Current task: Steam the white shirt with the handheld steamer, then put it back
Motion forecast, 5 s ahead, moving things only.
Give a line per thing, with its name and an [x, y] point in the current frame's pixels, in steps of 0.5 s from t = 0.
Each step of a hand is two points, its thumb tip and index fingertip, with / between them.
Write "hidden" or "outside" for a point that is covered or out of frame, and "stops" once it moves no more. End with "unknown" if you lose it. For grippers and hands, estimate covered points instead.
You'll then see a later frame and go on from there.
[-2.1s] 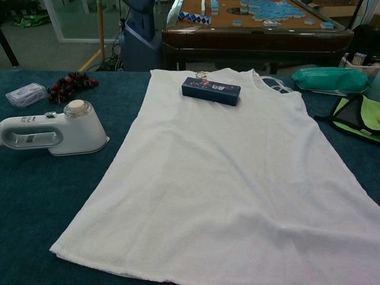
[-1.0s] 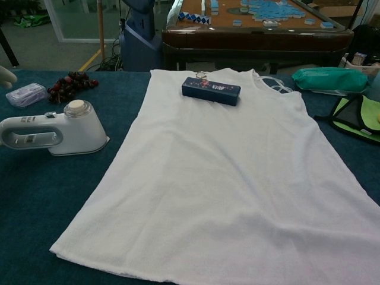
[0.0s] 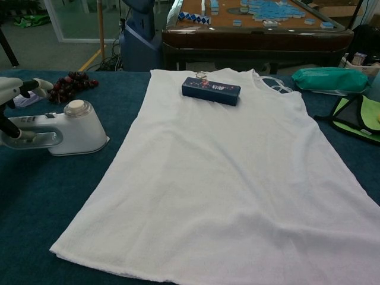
white handheld steamer: [59, 130] [59, 128] [59, 128] [62, 128] [71, 127] [82, 121] [104, 118] [130, 125] [139, 129] [149, 144] [164, 153]
left robot hand: [36, 136]/[53, 87] [37, 130]/[46, 108] [39, 131]/[43, 114] [48, 130]/[47, 115] [61, 129]/[58, 113] [74, 124]/[69, 106] [95, 121]/[90, 102] [120, 126]/[116, 106] [131, 131]/[126, 111] [141, 143]/[136, 124] [156, 151]/[152, 132]
right robot hand: outside outside outside outside outside outside [366, 166]/[321, 126] [326, 191]/[281, 164] [311, 220]/[268, 187] [313, 253]/[269, 193] [317, 262]/[271, 195]

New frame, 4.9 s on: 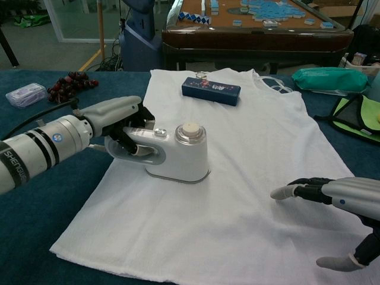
white handheld steamer: [162, 152] [174, 156] [157, 140] [148, 126] [157, 134] [175, 153] [171, 162] [144, 156] [114, 140] [71, 116] [39, 115]
left robot hand: [154, 151]/[150, 131] [165, 153]/[161, 134] [148, 138]/[144, 120] [140, 126]/[135, 109] [150, 134]/[144, 116] [167, 150]/[162, 132] [162, 158]/[159, 138] [135, 153]/[131, 133] [106, 139]/[101, 119] [64, 119]/[54, 98] [30, 119]/[20, 93]
right robot hand: [316, 262]/[271, 195] [320, 264]/[273, 197] [316, 265]/[270, 198] [316, 265]/[270, 198] [318, 269]/[271, 201] [326, 273]/[276, 204] [331, 277]/[279, 205] [330, 276]/[278, 205] [330, 271]/[278, 200] [333, 249]/[283, 176] [345, 204]/[298, 127]

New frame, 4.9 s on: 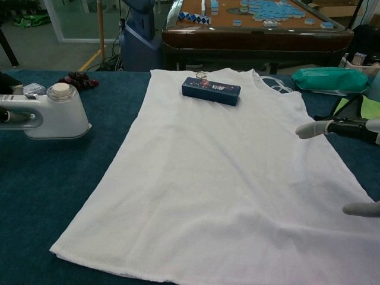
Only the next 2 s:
white handheld steamer: [39, 113] [38, 124] [37, 131] stops
left robot hand: [30, 117]/[18, 95] [30, 128]/[30, 87] [33, 132]/[35, 86] [7, 126]/[12, 82] outside
right robot hand: [343, 209]/[296, 132] [350, 186]/[307, 110] [357, 167]/[317, 91] [376, 144]/[341, 72] outside

